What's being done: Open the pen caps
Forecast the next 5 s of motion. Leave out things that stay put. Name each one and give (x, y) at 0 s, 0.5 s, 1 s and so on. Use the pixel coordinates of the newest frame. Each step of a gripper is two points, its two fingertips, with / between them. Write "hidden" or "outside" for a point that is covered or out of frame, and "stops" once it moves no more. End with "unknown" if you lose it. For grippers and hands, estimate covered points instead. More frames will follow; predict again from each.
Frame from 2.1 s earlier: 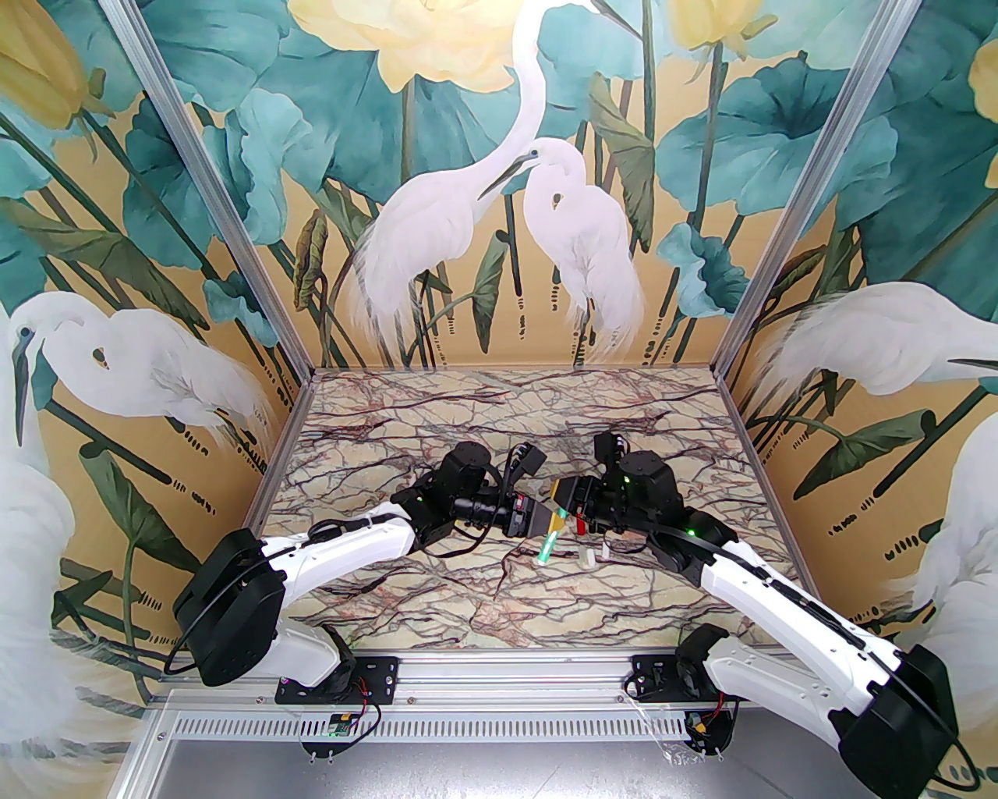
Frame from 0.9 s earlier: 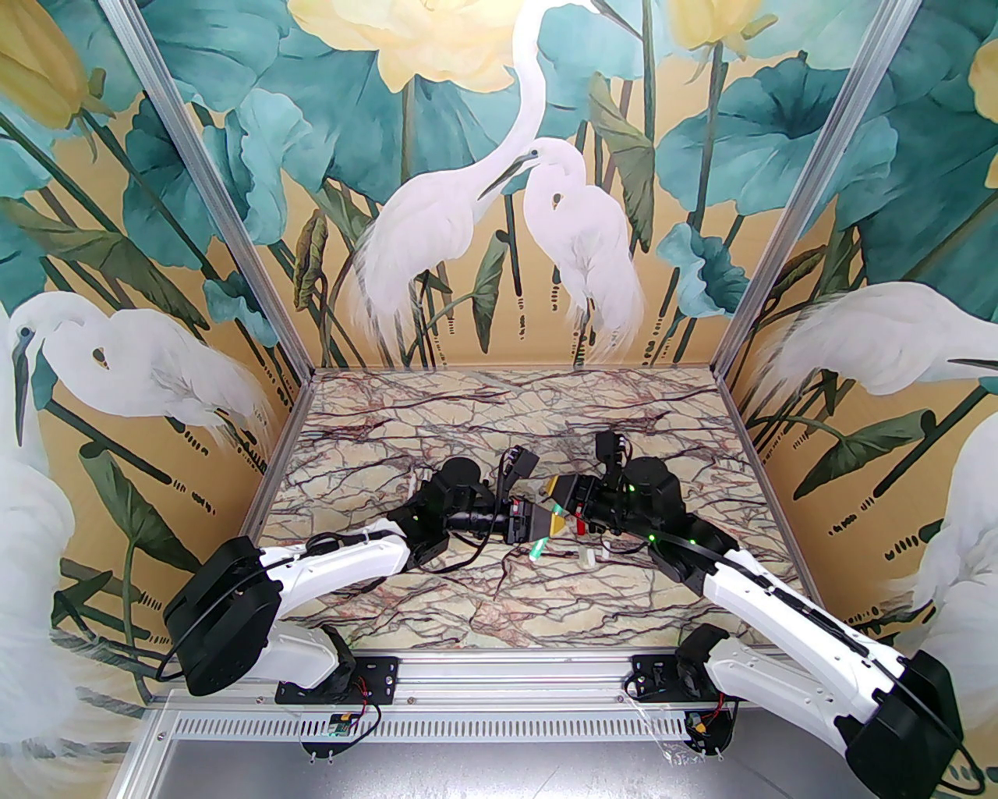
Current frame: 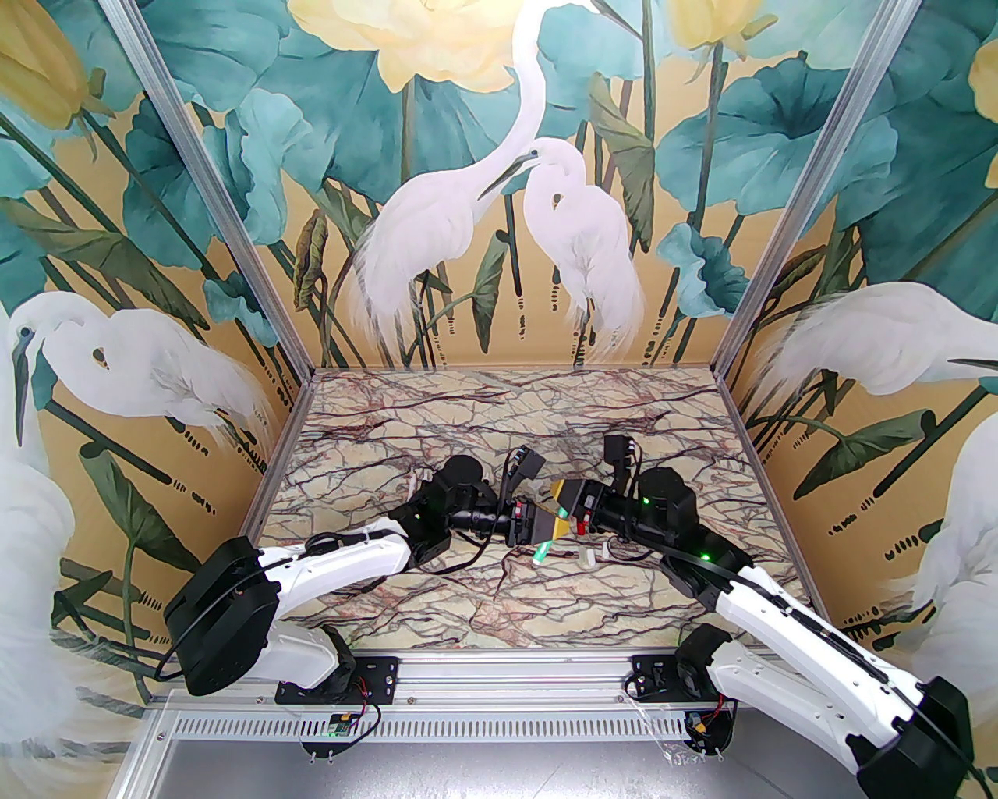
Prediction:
green highlighter pen: (550, 535) (555, 543) (546, 534) (524, 524) (513, 526) stops
clear pen cap: (564, 509) hidden hidden hidden hidden hidden hidden hidden hidden hidden (613, 549)
left gripper: (568, 527)/(564, 534) (572, 538)/(569, 544) (564, 531)/(560, 537) (541, 521)/(538, 527) (530, 522)/(527, 528) stops
right gripper: (552, 488)/(555, 498) (570, 465)/(573, 473) (589, 475)/(592, 483) (595, 510)/(598, 517) (603, 533)/(608, 536) (608, 543)/(615, 543) (608, 546)/(617, 546) (608, 548)/(618, 548) (607, 548)/(619, 548) (601, 532)/(610, 537) (595, 519)/(599, 529)

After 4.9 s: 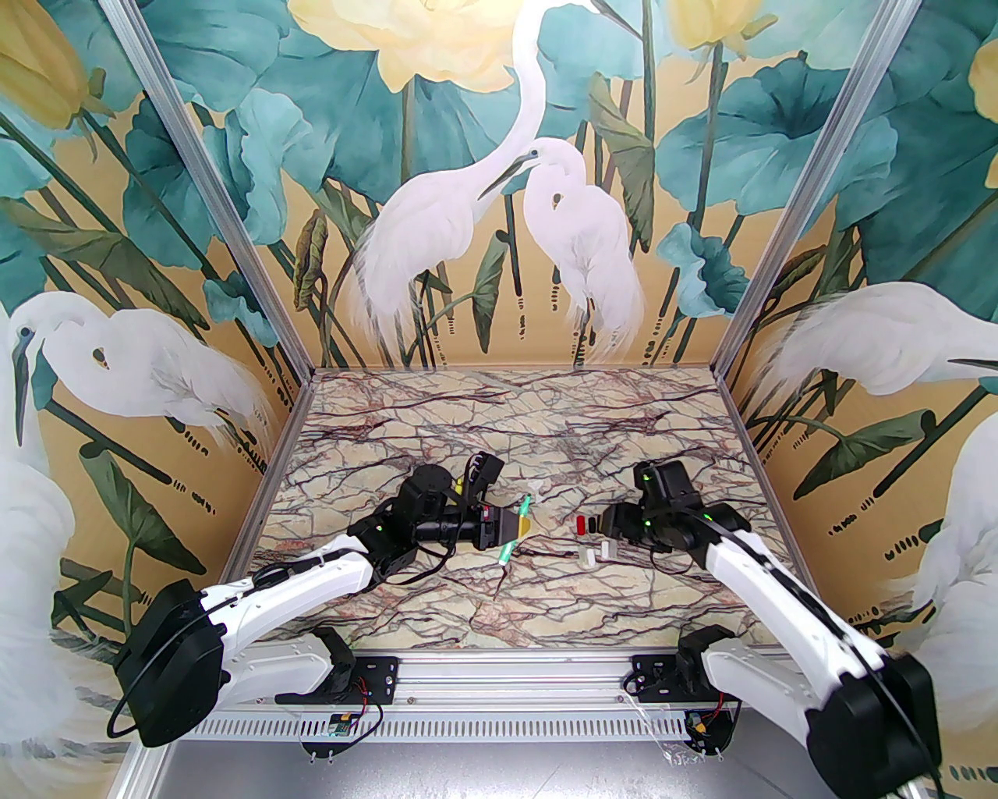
green highlighter pen: (516, 529) (511, 527) (508, 510) (498, 505) stops
left gripper: (530, 524)/(527, 531) (522, 521)/(519, 527) (513, 509)/(505, 510) (504, 505)/(495, 506) (498, 505)/(489, 505) (499, 503)/(489, 503) (499, 502)/(490, 502) (500, 502)/(488, 502) (502, 501)/(488, 501) (506, 488)/(492, 488) (477, 480)/(464, 480)

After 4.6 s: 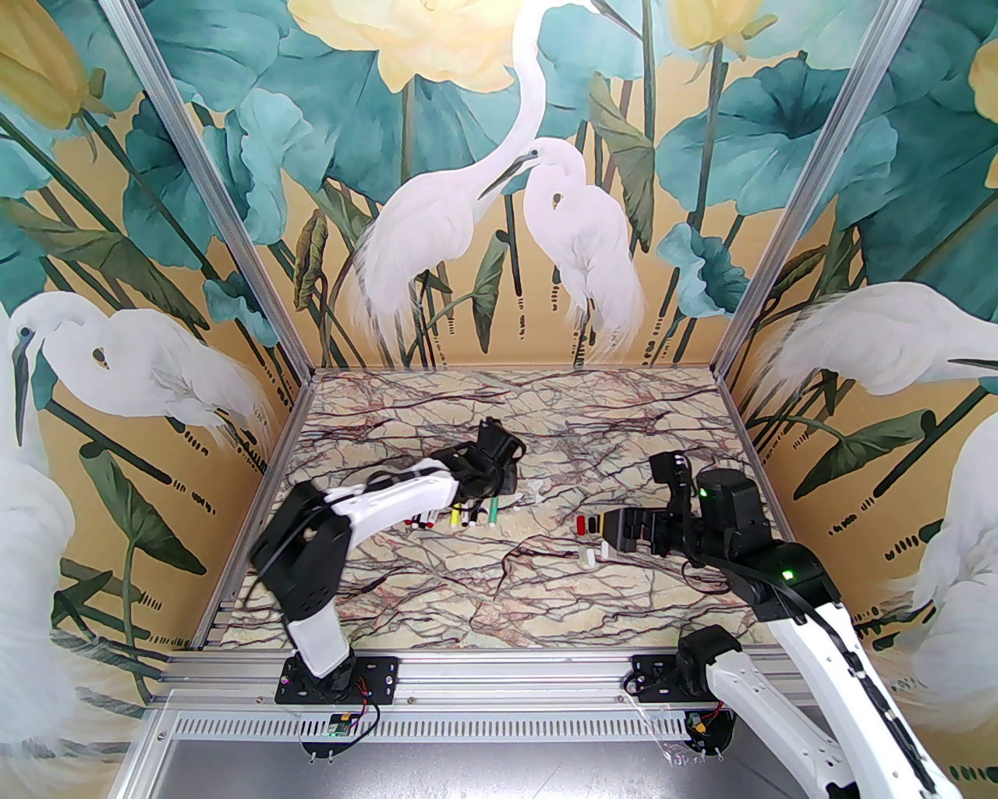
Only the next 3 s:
left gripper: (507, 485)/(493, 485) (470, 479)/(456, 479) (433, 473)/(420, 472) (396, 467)/(384, 465) (396, 459)/(384, 459) stops
right gripper: (588, 521)/(589, 532) (594, 514)/(596, 525) (599, 507)/(602, 518) (605, 499)/(608, 510) (612, 486)/(614, 496) (621, 471)/(622, 482) (638, 453)/(639, 463)

